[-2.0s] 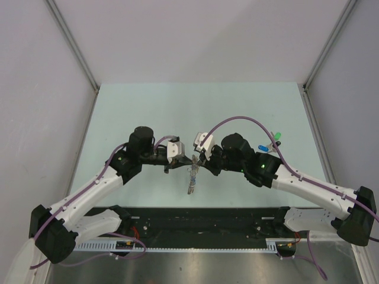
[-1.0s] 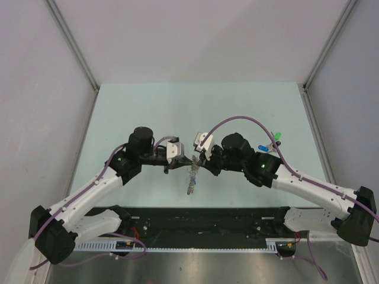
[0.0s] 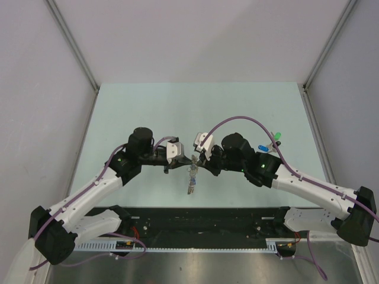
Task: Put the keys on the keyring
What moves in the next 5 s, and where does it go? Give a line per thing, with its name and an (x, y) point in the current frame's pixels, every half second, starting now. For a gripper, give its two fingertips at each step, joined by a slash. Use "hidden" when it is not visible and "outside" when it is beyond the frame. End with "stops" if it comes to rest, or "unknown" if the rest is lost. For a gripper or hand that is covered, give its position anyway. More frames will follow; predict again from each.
metal disc keyring with attached tags: (192, 175) (192, 175) (192, 175) (192, 175) (193, 175) (193, 176) (194, 179) (193, 175) (194, 177) (194, 174) (175, 161)
yellow-tagged key: (198, 164) (198, 164) (198, 164) (197, 164) (197, 164) (197, 164) (196, 167) (197, 164) (201, 164) (208, 164) (207, 158)
robot's left gripper: (193, 163)/(193, 163) (193, 163)/(193, 163) (193, 163)/(193, 163) (193, 164)/(193, 164) (193, 164)/(193, 164) (193, 165)/(193, 165) (193, 168)/(193, 168) (193, 164)/(193, 164) (194, 164)/(194, 164) (194, 160)/(194, 160) (173, 147)/(173, 147)
robot's right gripper: (197, 163)/(197, 163) (197, 163)/(197, 163) (197, 164)/(197, 164) (197, 164)/(197, 164) (197, 163)/(197, 163) (197, 164)/(197, 164) (195, 166)/(195, 166) (197, 162)/(197, 162) (203, 158)/(203, 158) (210, 157)/(210, 157) (209, 154)/(209, 154)

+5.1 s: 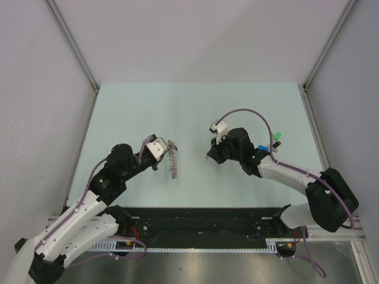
metal disc keyring with attached tags: (173, 160) (170, 158) (169, 159) (172, 162) (179, 166) (186, 173) (183, 173) (182, 172) (183, 172) (184, 178) (178, 174)
yellow-tagged key: (207, 157) (206, 171) stops
robot's left gripper: (171, 146)/(171, 146) (164, 144)/(164, 144) (164, 144)/(164, 144) (168, 147)/(168, 147) (176, 151)/(176, 151) (182, 158)/(182, 158) (183, 157)/(183, 157) (181, 158)/(181, 158) (179, 155)/(182, 163) (180, 164)/(181, 168) (176, 157)/(178, 164)
robot's right gripper: (208, 153)/(208, 153) (214, 173)/(214, 173) (211, 174)/(212, 174) (208, 167)/(215, 160) (199, 160)/(203, 152) (188, 159)/(189, 152) (184, 160)/(185, 156) (183, 158)/(183, 158) (183, 159)/(183, 159) (184, 165)/(184, 165) (180, 163)/(180, 163)

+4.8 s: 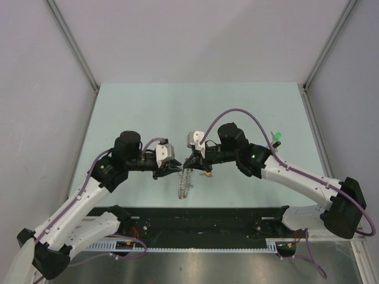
metal disc keyring with attached tags: (185, 179) (169, 169) (163, 168) stops
robot's left gripper: (181, 165)/(182, 169) (155, 144)/(164, 154) (152, 146)/(165, 156) (162, 153)/(173, 163) (171, 153)/(180, 162) (179, 162)/(185, 169) (183, 166)/(189, 174) (184, 157)/(188, 161) (184, 160)/(187, 163) stops
robot's right gripper: (183, 166)/(183, 166) (168, 156)/(168, 156) (171, 157)/(171, 157) (183, 160)/(185, 157) (195, 147)/(200, 141) (219, 142)/(230, 136) (229, 146)/(241, 141) stops

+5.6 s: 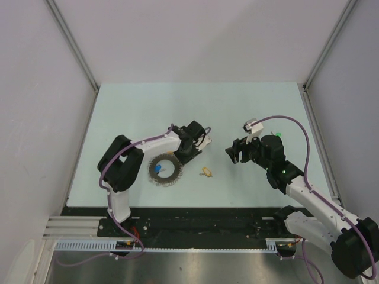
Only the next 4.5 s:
metal disc keyring with attached tags: (165, 170) (165, 170) (165, 170) (165, 170) (165, 170) (165, 170) (165, 170) (164, 166) (174, 161) (181, 156)
robot's left gripper: (180, 158)/(184, 163) (175, 149)/(181, 154) (173, 162)/(179, 167) (152, 144)/(167, 151) (140, 142)/(160, 149) (140, 142)/(160, 150) (141, 142)/(161, 150) (141, 143)/(161, 151) (139, 140)/(159, 149) (158, 136)/(172, 156)
robot's right gripper: (227, 149)/(238, 143) (226, 150)/(238, 144) (221, 152)/(232, 146) (193, 168)/(200, 166) (182, 167)/(185, 168) (181, 165)/(182, 165) (181, 166)/(181, 166) (178, 159)/(178, 159) (175, 149)/(175, 149) (184, 137)/(184, 137)

